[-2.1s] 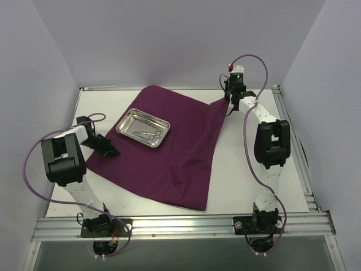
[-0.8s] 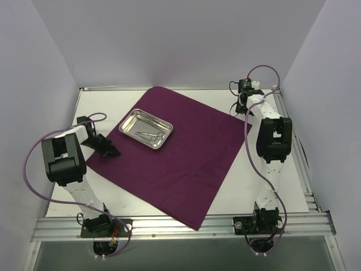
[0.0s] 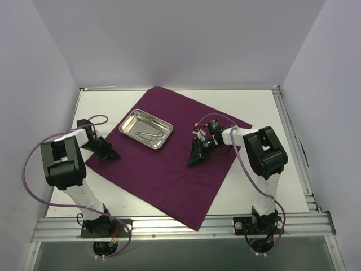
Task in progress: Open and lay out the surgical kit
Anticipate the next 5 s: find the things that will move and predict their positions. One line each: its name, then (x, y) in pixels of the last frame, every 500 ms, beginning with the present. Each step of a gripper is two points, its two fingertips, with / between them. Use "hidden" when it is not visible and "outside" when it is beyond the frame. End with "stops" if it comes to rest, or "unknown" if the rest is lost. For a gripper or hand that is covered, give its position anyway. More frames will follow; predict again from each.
robot's left gripper: (120, 157)/(120, 156) (120, 157)/(120, 157) (117, 155)/(117, 155) (118, 157)/(118, 157) (110, 155)/(110, 155) (110, 158)/(110, 158) (104, 152)/(105, 151) (110, 156)/(110, 156) (101, 160)/(101, 160) (93, 155)/(94, 154) (88, 153)/(90, 150)
robot's right gripper: (188, 165)/(188, 165) (201, 183)/(201, 184) (174, 178)/(174, 178) (184, 198)/(184, 198) (188, 170)/(189, 170) (206, 178)/(206, 178) (211, 127)/(211, 127) (227, 130)/(227, 130) (252, 130)/(252, 131) (233, 118)/(234, 118) (230, 115)/(232, 116)

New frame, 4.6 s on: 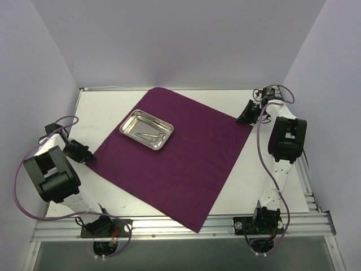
steel tray: (146, 129) (146, 129) (146, 129) (146, 129) (146, 129) (148, 129) (152, 128) (165, 128) (177, 132) (183, 135) (180, 140)
ring-handled steel forceps: (152, 135) (152, 135) (152, 135) (152, 135) (152, 135) (154, 135) (156, 135) (168, 139) (180, 144) (186, 148) (184, 152)
steel scissors: (147, 139) (147, 139) (147, 139) (147, 139) (147, 139) (147, 138) (148, 137) (157, 137) (169, 144) (175, 147) (174, 153)
robot's left gripper: (95, 158)/(95, 158) (89, 145)/(94, 138) (115, 141)/(123, 132) (132, 140)/(139, 133) (137, 142)/(143, 136) (139, 142)/(142, 140) (140, 136)/(140, 136) (150, 131)/(151, 131) (162, 133)/(162, 133) (169, 136)/(169, 136) (169, 138)/(169, 138)
robot's right gripper: (236, 121)/(236, 121) (208, 108)/(211, 109) (172, 119)/(185, 120) (193, 119)/(210, 120) (198, 112)/(216, 112) (203, 117)/(221, 117) (203, 117)/(221, 117) (188, 125)/(203, 125) (188, 131)/(200, 130) (194, 134)/(201, 134) (195, 138)/(204, 138)

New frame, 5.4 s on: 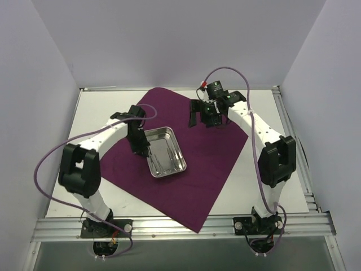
steel tray: (164, 152) (134, 152) (128, 162) (126, 159) stops
ring-handled steel forceps: (172, 161) (140, 165) (135, 172) (134, 169) stops
steel scissors: (159, 166) (129, 167) (126, 175) (127, 172) stops
robot's left gripper: (148, 156)/(148, 156) (120, 161)/(120, 161) (117, 173)/(117, 173) (116, 173)/(119, 169) (107, 161)/(112, 153) (126, 159)/(132, 152) (134, 166)/(140, 158) (133, 164)/(139, 158) (131, 169)/(138, 162) (131, 170)/(138, 162) (132, 171)/(136, 166)

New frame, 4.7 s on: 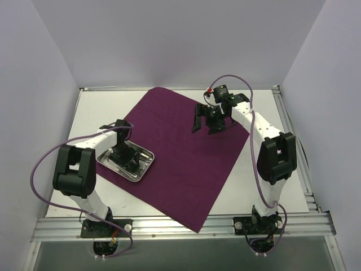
ring-handled steel forceps: (134, 168) (134, 168) (135, 162) (135, 156) (143, 151) (151, 146) (155, 147) (167, 147) (216, 124) (224, 131) (231, 137)
robot's left gripper: (131, 172)/(138, 164) (133, 170)/(135, 169) (130, 162)/(131, 160) (132, 151)/(133, 150) (144, 143)/(145, 143) (150, 144)/(151, 143) (152, 145)/(153, 144) (147, 140)/(158, 134) (142, 140)/(153, 135) (138, 139)/(147, 135) (132, 140)/(140, 136)
robot's right gripper: (193, 132)/(208, 133) (193, 131)/(207, 132) (192, 131)/(206, 133) (180, 132)/(191, 133) (158, 146)/(163, 144) (155, 149)/(159, 148) (155, 153)/(156, 153) (163, 155)/(163, 155) (212, 131)/(212, 131) (225, 136)/(225, 137) (228, 142)/(228, 142)

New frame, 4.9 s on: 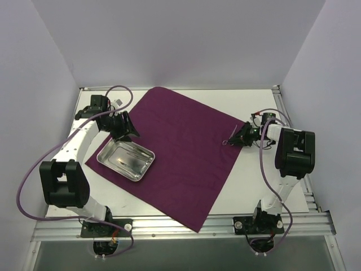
robot's left gripper: (132, 140)/(140, 136) (132, 141)/(140, 136) (132, 141)/(140, 136) (132, 141)/(139, 136) (129, 143)/(137, 137) (129, 151)/(135, 146) (122, 165)/(129, 159) (120, 165)/(126, 160) stops
robot's right gripper: (228, 142)/(229, 142) (231, 141)/(231, 142) (233, 141)/(234, 142) (234, 140)/(238, 145) (241, 124)/(249, 129) (209, 117)/(217, 120) (205, 126)/(213, 128) stops

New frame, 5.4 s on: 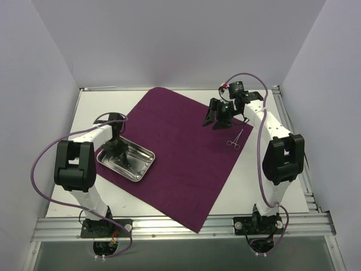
steel scissors: (130, 169) (130, 168) (130, 166) (131, 150) (144, 154) (147, 155) (149, 154) (172, 142) (210, 129) (224, 126) (224, 129)
robot's left gripper: (121, 161)/(125, 158) (123, 159)/(123, 159) (121, 153)/(121, 153) (125, 133)/(125, 133) (138, 137)/(138, 137) (141, 137)/(141, 137) (141, 137)/(141, 137) (132, 137)/(139, 131) stops
robot's right gripper: (203, 125)/(211, 128) (204, 125)/(212, 127) (197, 120)/(205, 122) (161, 133)/(169, 132) (148, 144)/(154, 142) (143, 152)/(148, 150) (144, 153)/(144, 153) (171, 137)/(171, 137) (219, 120)/(219, 120) (223, 127)/(223, 127) (223, 127)/(223, 127)

